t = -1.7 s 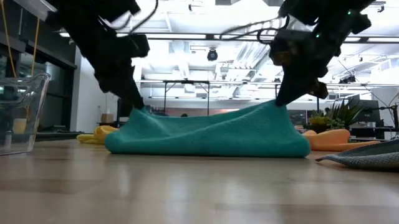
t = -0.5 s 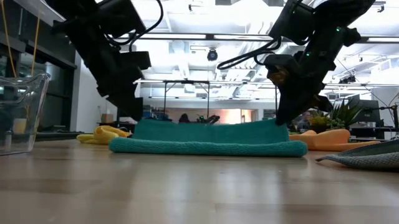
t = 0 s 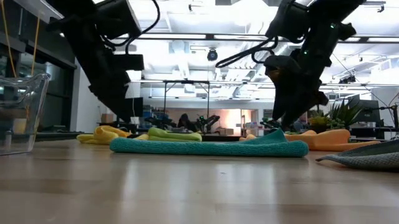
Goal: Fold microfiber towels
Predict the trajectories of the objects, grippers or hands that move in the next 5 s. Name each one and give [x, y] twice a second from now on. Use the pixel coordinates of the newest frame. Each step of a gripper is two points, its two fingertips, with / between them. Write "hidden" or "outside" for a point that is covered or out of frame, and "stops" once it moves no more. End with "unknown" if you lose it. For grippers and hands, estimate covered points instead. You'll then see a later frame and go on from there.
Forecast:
teal microfiber towel: [209, 146] [209, 146] [209, 146] [210, 146] [216, 146] [238, 143] [250, 135] [228, 137] [224, 136] [221, 135] [214, 146]
robot's left gripper: [127, 120]/[129, 122] [154, 75]/[155, 68] [161, 127]/[162, 124] [153, 149]/[154, 149] [158, 147]/[160, 146] [162, 134]/[163, 129] [168, 81]/[168, 74] [146, 115]/[145, 112] [148, 151]/[145, 151] [154, 148]/[152, 149] [155, 148]/[153, 148]
robot's right gripper: [275, 120]/[284, 125] [293, 99]/[301, 105] [291, 124]/[305, 135] [272, 149]/[290, 157] [277, 154]/[282, 157] [305, 136]/[305, 136] [267, 101]/[267, 101] [225, 104]/[225, 104] [222, 103]/[222, 103] [218, 97]/[222, 104] [205, 50]/[210, 68]

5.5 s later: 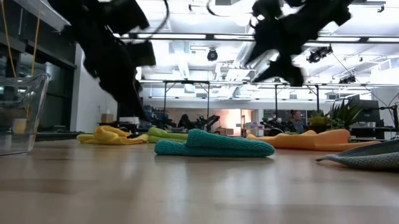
teal microfiber towel: [214, 146] [214, 146] [214, 146] [216, 146] [216, 146] [216, 145] [203, 139] [189, 136] [185, 143] stops
robot's left gripper: [145, 119]/[143, 116] [175, 90]/[171, 86] [194, 128]/[184, 138] [201, 131]/[192, 142] [201, 140]/[191, 151] [207, 129]/[200, 140] [201, 129]/[200, 129] [179, 104]/[179, 105] [156, 143]/[155, 144] [157, 133]/[146, 138] [145, 106]/[135, 101]
robot's right gripper: [244, 70]/[252, 84] [292, 90]/[299, 103] [295, 95]/[302, 107] [296, 97]/[303, 109] [296, 97]/[303, 109] [296, 98]/[303, 109] [296, 98]/[303, 109] [296, 99]/[303, 110] [296, 100]/[304, 110] [296, 100]/[304, 110] [288, 92]/[297, 105]

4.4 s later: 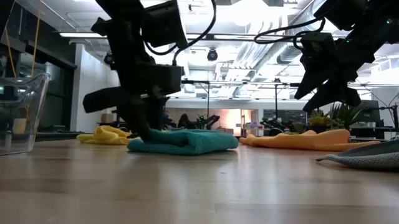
teal microfiber towel: [183, 142] [183, 142] [183, 142] [183, 142] [183, 142] [183, 142] [183, 142] [181, 142] [179, 142] [192, 134] [192, 127]
robot's left gripper: [157, 137]/[148, 141] [142, 112]/[130, 111] [169, 91]/[167, 80] [174, 82]/[171, 70] [171, 50]/[167, 36] [171, 50]/[167, 36] [165, 73]/[163, 62] [168, 73]/[169, 60] [170, 6]/outside outside outside
robot's right gripper: [296, 100]/[304, 110] [292, 96]/[301, 108] [262, 85]/[271, 102] [229, 125]/[246, 138] [218, 133]/[236, 146] [210, 125]/[237, 147] [211, 127]/[238, 148] [200, 137]/[227, 160] [216, 160]/[220, 163] [223, 136]/[223, 136] [202, 111]/[202, 111]

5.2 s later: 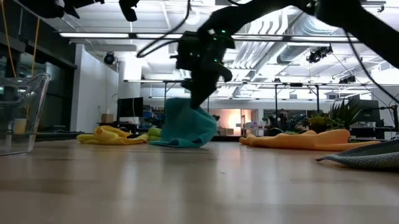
teal microfiber towel: [185, 125] [179, 124] [176, 124] [176, 128] [176, 129] [176, 133] stops
robot's left gripper: outside outside outside outside outside [155, 11]/outside [153, 7]/outside [171, 22]/[172, 7] [166, 30]/[166, 29] [117, 111]/[117, 111] [119, 135]/[119, 135]
robot's right gripper: [192, 110]/[192, 110] [184, 112]/[184, 112] [186, 116]/[186, 116] [187, 123]/[187, 123] [186, 121]/[187, 118] [192, 86]/[195, 91] [208, 72]/[213, 81] [242, 50]/[246, 61] [246, 48]/[248, 58] [245, 49]/[249, 59] [245, 52]/[252, 61]

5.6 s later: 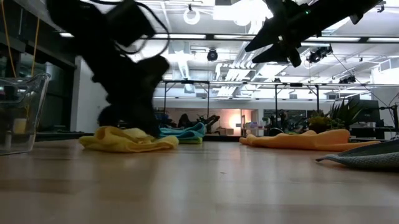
robot's left gripper: [158, 135]/[158, 135] [167, 92]/[167, 92] [161, 94]/[164, 92] [153, 104]/[165, 97] [146, 120]/[160, 123] [145, 123]/[159, 125] [152, 131]/[162, 133] [155, 133]/[156, 133] [145, 131]/[154, 133] [148, 131]/[159, 133] [142, 137]/[147, 139]
robot's right gripper: [245, 52]/[252, 62] [246, 53]/[252, 63] [247, 54]/[253, 64] [248, 58]/[255, 67] [251, 62]/[257, 71] stops

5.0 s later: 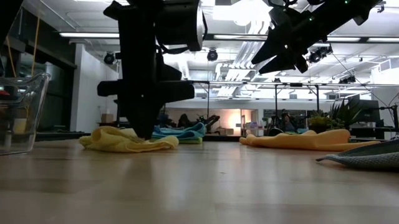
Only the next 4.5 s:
yellow microfiber towel: [127, 141] [127, 141] [136, 134] [157, 119] [179, 103] [190, 101] [187, 121] [182, 130] [181, 131] [179, 132]
robot's left gripper: [142, 137]/[147, 139] [146, 136]/[152, 138] [156, 118]/[156, 118] [164, 48]/[164, 48] outside [180, 44]/[180, 44] [165, 72]/[165, 72] [157, 90]/[157, 90] stops
robot's right gripper: [252, 64]/[259, 73] [252, 64]/[259, 73] [252, 65]/[259, 73] [250, 58]/[255, 69] [241, 40]/[246, 53] [243, 40]/[246, 54] [246, 45]/[249, 59] [225, 96]/[229, 105] [178, 144]/[183, 142] [177, 148]/[179, 147]

